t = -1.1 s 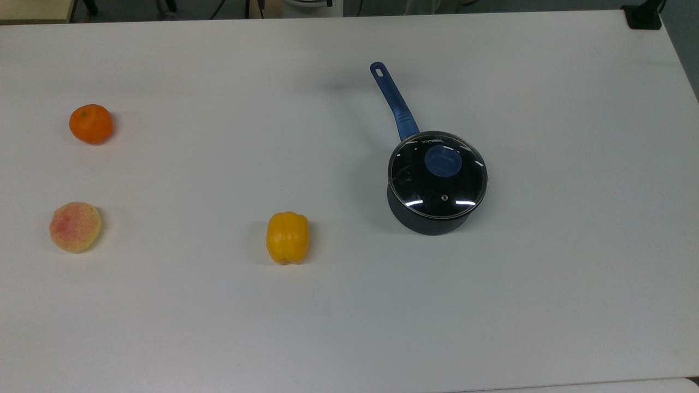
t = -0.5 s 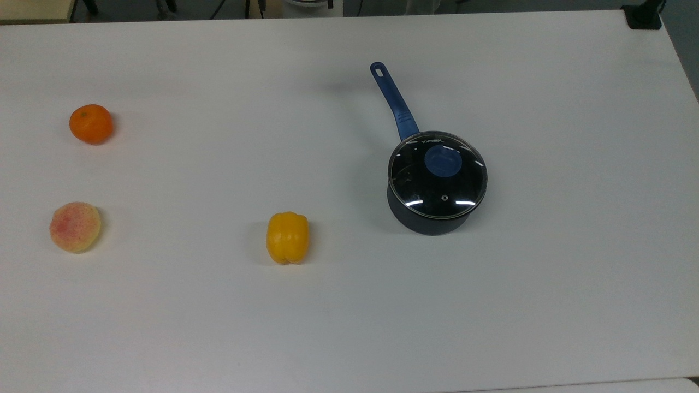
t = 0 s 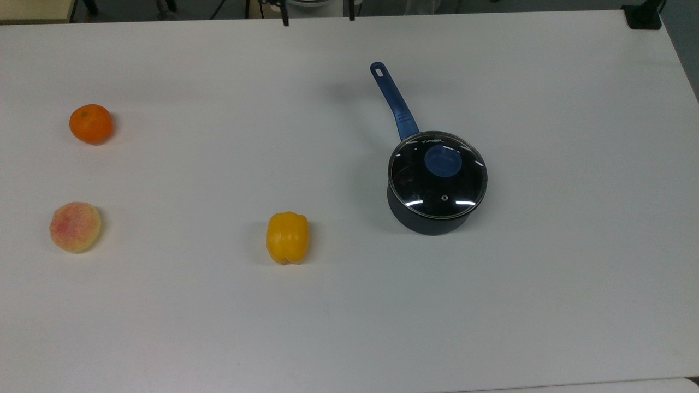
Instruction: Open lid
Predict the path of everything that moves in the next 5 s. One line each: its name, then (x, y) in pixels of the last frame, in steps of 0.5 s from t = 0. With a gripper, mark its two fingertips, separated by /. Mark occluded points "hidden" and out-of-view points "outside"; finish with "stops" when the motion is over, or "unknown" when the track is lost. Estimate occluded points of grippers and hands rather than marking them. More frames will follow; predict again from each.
glass lid with blue knob: (438, 175) (438, 175) (438, 175) (438, 175) (438, 175) (438, 175) (439, 175) (443, 174) (428, 148) (378, 89) (336, 53)
gripper: (289, 22)/(349, 18) (333, 53)/(392, 53) (375, 110)/(432, 110) (415, 141)/(469, 138) (422, 160)/(475, 159) (416, 164)/(469, 163) (427, 170)/(462, 168) (432, 168)/(467, 167) (423, 147)/(461, 147) (365, 84)/(407, 85) (310, 28)/(351, 26)

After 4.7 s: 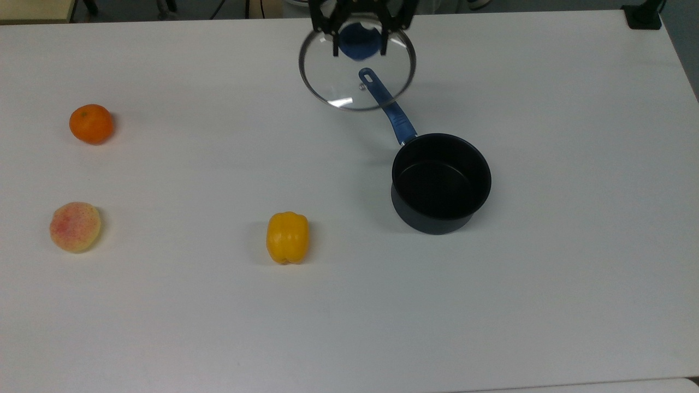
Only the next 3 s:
glass lid with blue knob: (357, 63) (321, 46) (285, 40) (268, 82) (269, 102) (271, 109) (272, 110)
gripper: (338, 53)/(380, 52) (300, 28)/(339, 25) (268, 34)/(303, 28) (252, 76)/(283, 71) (255, 99)/(285, 95) (252, 98)/(290, 93) (231, 58)/(282, 57)

